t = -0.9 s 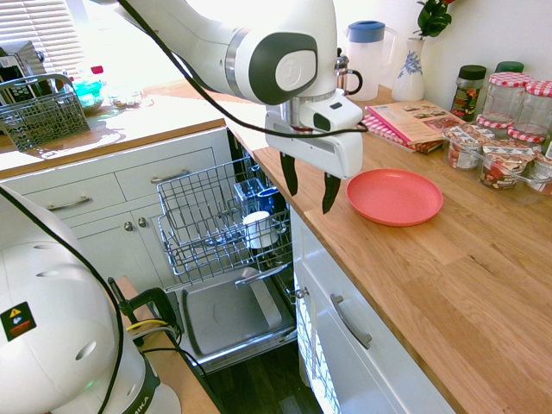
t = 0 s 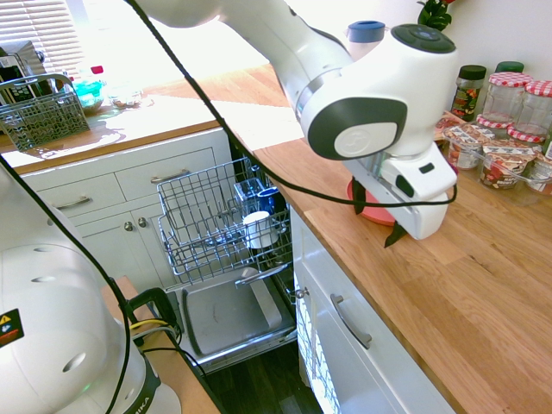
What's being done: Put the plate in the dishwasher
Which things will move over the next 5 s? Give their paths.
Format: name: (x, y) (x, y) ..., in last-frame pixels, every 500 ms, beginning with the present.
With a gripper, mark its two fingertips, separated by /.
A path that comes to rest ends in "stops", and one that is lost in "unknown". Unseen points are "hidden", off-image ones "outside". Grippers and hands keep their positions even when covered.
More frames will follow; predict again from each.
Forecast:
red plate: (395, 198) (395, 198) (395, 197) (392, 195) (386, 182) (356, 140) (275, 104) (218, 141) (206, 173) (203, 198) (205, 208)
robot gripper: (357, 214)/(385, 247) (390, 206)/(415, 242) (401, 202)/(422, 233) (405, 206)/(416, 223) (408, 191)/(414, 203) (385, 138)/(388, 145) (295, 84)/(300, 89) (226, 115)/(230, 116) (204, 148)/(208, 146) (196, 173)/(201, 170) (197, 183)/(203, 181)

